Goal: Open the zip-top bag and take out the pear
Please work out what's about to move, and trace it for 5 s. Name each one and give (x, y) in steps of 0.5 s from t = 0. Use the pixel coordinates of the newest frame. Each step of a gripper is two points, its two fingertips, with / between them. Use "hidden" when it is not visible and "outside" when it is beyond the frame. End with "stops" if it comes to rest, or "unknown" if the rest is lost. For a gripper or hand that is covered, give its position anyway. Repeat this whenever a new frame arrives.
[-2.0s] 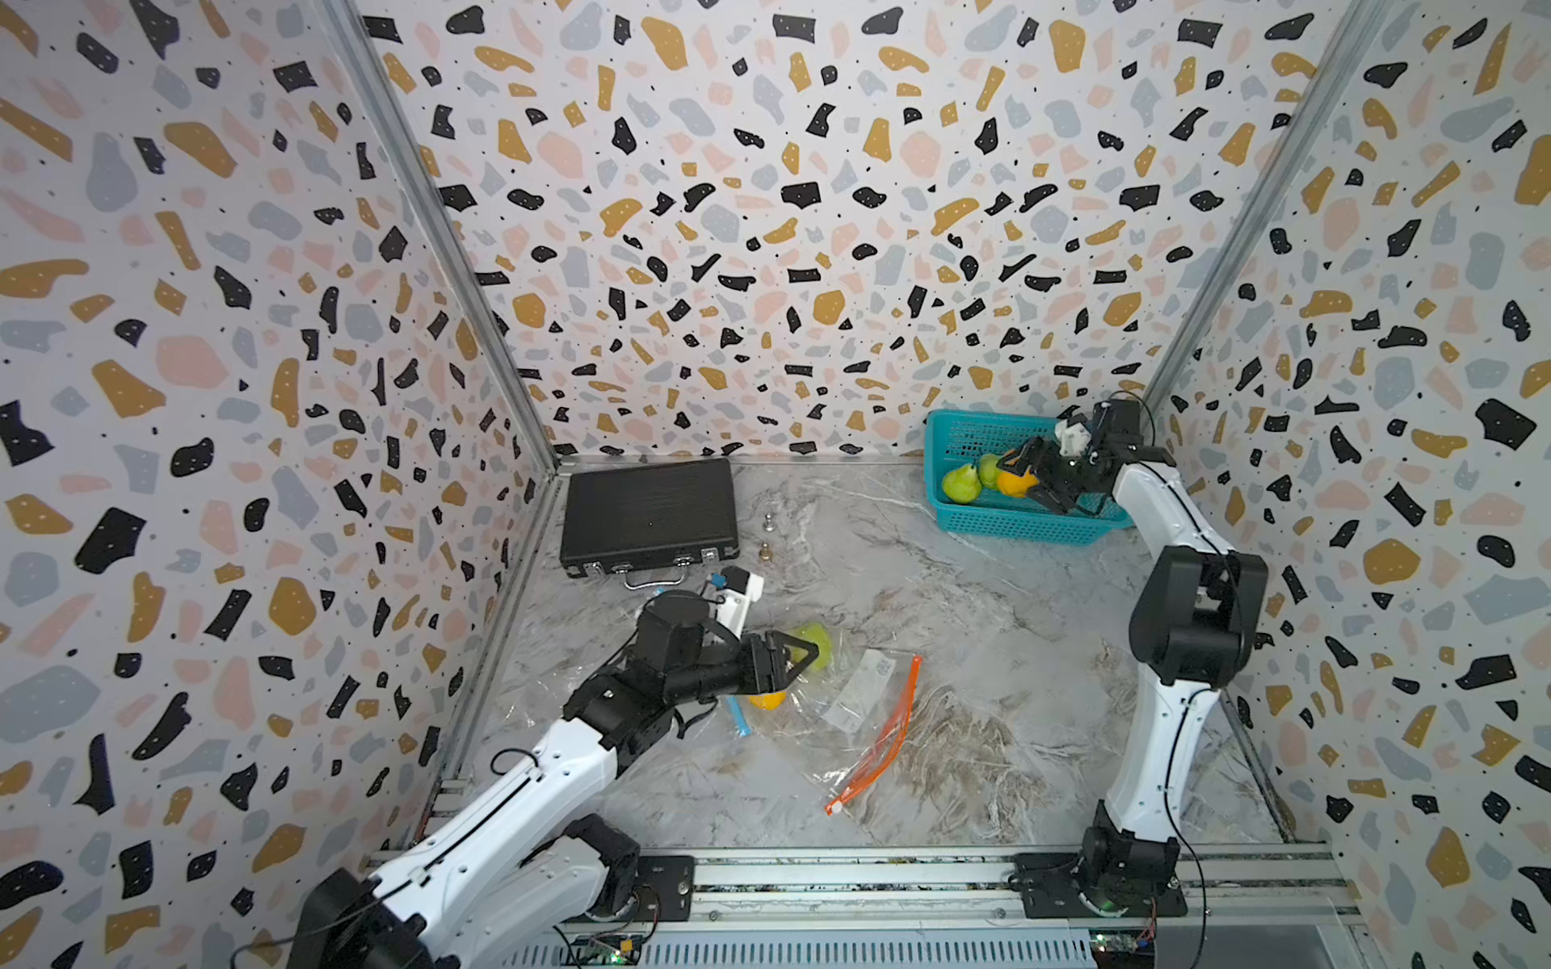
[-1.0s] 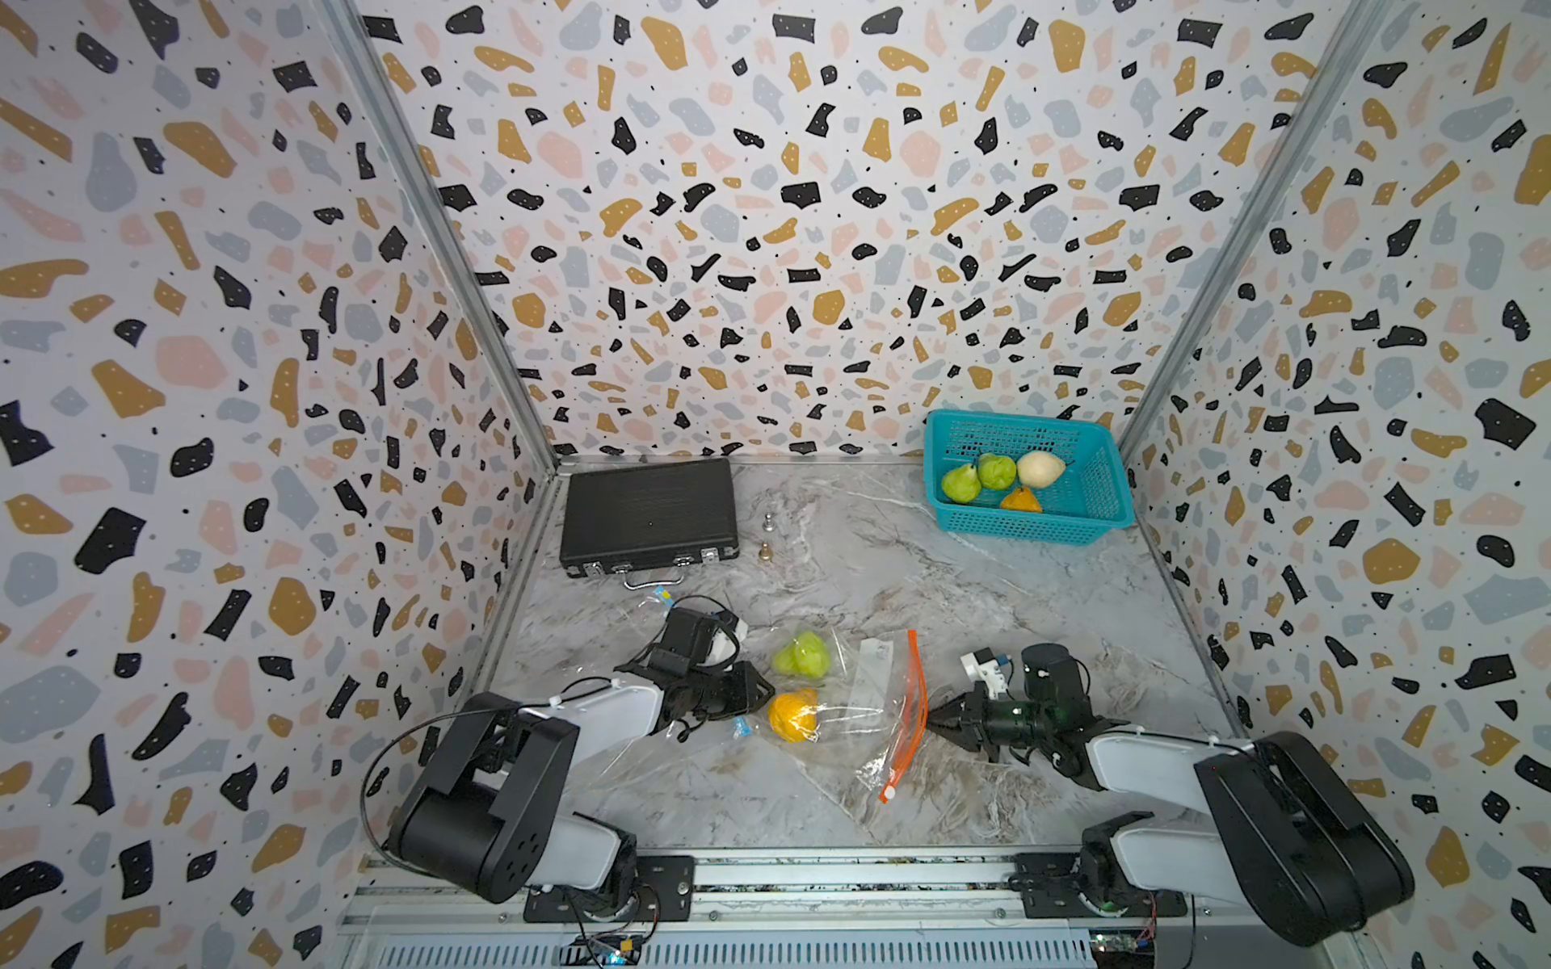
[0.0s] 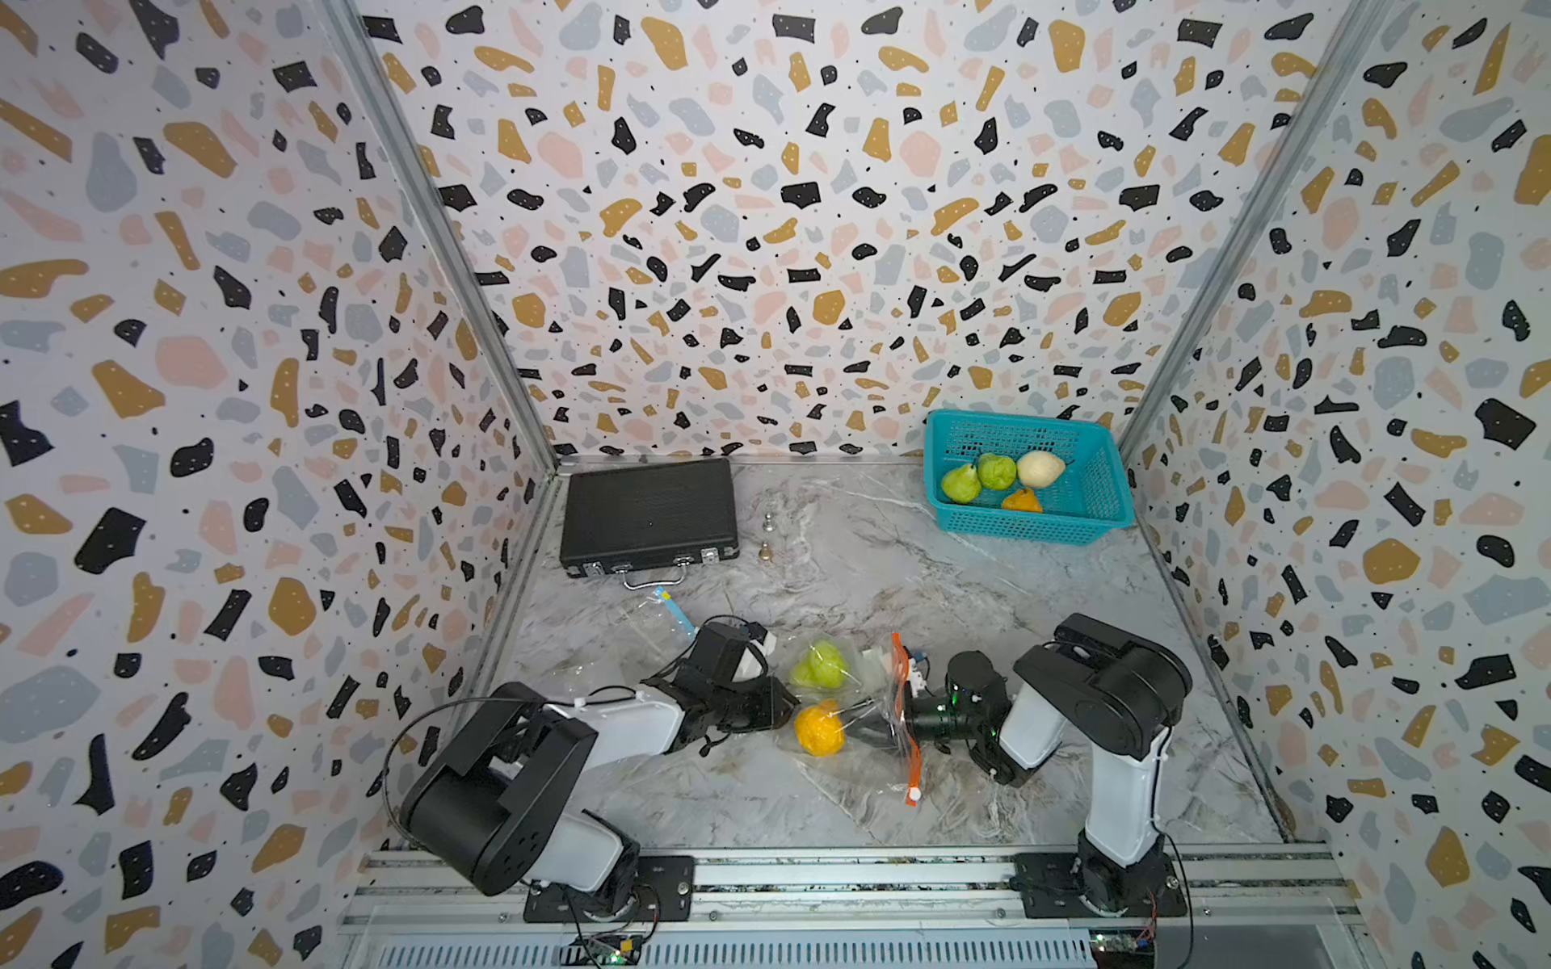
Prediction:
clear bag with orange zipper: (851, 712) (851, 718) (851, 721) (856, 718) (868, 719) (870, 724) (872, 732) stops
yellow-orange pear: (819, 729) (818, 744) (817, 752) (848, 730) (910, 724) (969, 719) (1020, 516) (1042, 492) (1062, 501) (1081, 511) (1081, 511)
yellow-orange pear: (1018, 501) (1018, 501) (1018, 501) (1018, 501) (1018, 501) (1018, 501) (1018, 501) (994, 499) (984, 498) stops
left gripper: (800, 700)/(792, 712) (812, 702)/(803, 714) (814, 700)/(806, 713) (816, 692)/(809, 704) (813, 687)/(807, 697) (797, 695)/(792, 703) (792, 698)/(788, 705) (807, 649)/(800, 661) (808, 665)/(803, 675) (809, 681)/(807, 688) (814, 690)/(811, 695)
right gripper: (843, 712)/(851, 732) (826, 720)/(844, 747) (820, 728)/(839, 756) (858, 708)/(868, 737) (912, 704)/(923, 735) (967, 695)/(984, 722) (1023, 497)/(1044, 523) (1018, 458)/(1047, 494) (992, 583)/(1012, 609) (967, 707)/(977, 724) (947, 696)/(954, 718)

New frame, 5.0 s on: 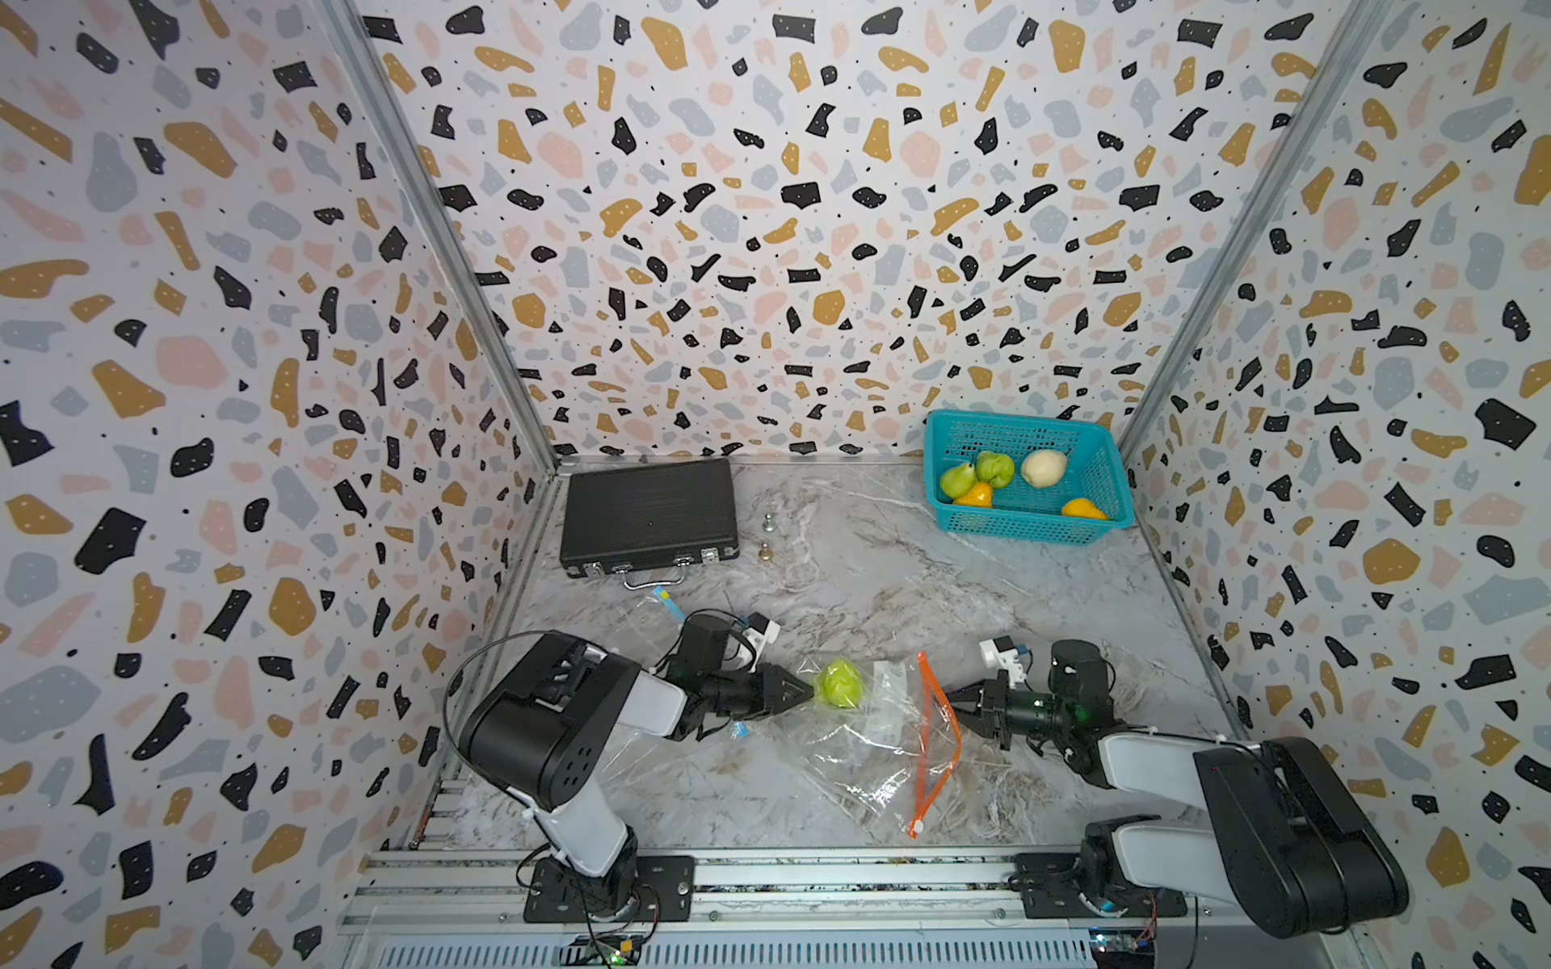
green pear: (838, 686) (856, 690) (836, 680) (835, 674) (851, 684) (857, 690) (867, 695) (874, 703) (890, 720) (900, 731) (917, 724)
left gripper: (814, 690)/(812, 695) (829, 693)/(825, 700) (830, 663)/(826, 673) (820, 657)/(815, 669) (832, 667)/(827, 674) (842, 675)/(837, 682) (845, 677)/(841, 684) (844, 682)/(839, 689) (852, 692)/(847, 699) (833, 680)/(828, 687) (794, 665)/(789, 672)
right gripper: (945, 695)/(952, 717) (905, 700)/(912, 717) (882, 690)/(889, 707) (878, 688)/(885, 703) (889, 690)/(894, 712) (881, 690)/(886, 714) (872, 681)/(878, 711) (874, 676)/(878, 714) (880, 687)/(890, 730) (888, 699)/(907, 739) (902, 691)/(919, 734)

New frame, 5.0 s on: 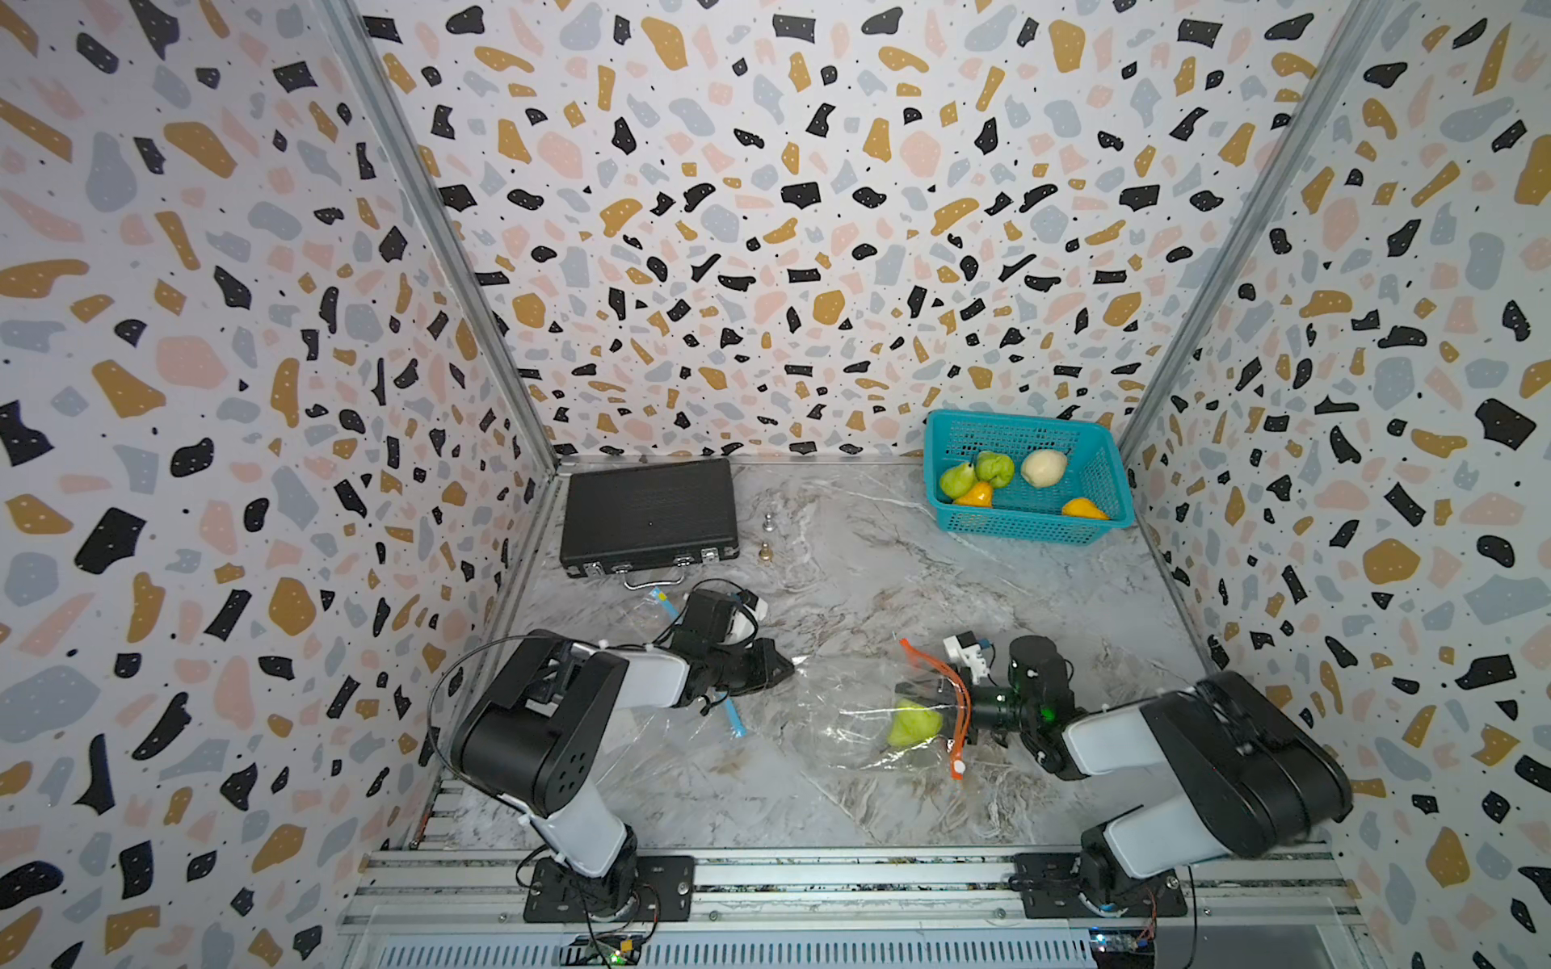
clear bag with orange zipper: (889, 717) (923, 722) (927, 725) (921, 730) (893, 733) (877, 733) stops
green pear: (914, 724) (957, 724) (956, 726) (965, 724) (992, 686) (1010, 589) (1020, 472) (1020, 498) stops
left gripper: (795, 666)/(790, 673) (778, 647)/(773, 656) (854, 687)/(849, 695) (869, 703)/(864, 710) (841, 692)/(836, 700) (844, 630)/(840, 640) (863, 547)/(860, 557) (755, 586)/(753, 599) (676, 623)/(671, 628) (662, 625)/(652, 625) (662, 605)/(654, 605)
right gripper: (899, 690)/(916, 734) (935, 693)/(960, 734) (932, 695)/(960, 734) (949, 687)/(974, 731) (975, 651)/(1006, 696) (998, 555)/(1029, 598) (1023, 436)/(1047, 477) (1031, 521)/(1045, 564) (1035, 579)/(1033, 620) (1037, 581)/(1025, 625) (1021, 615)/(1016, 652)

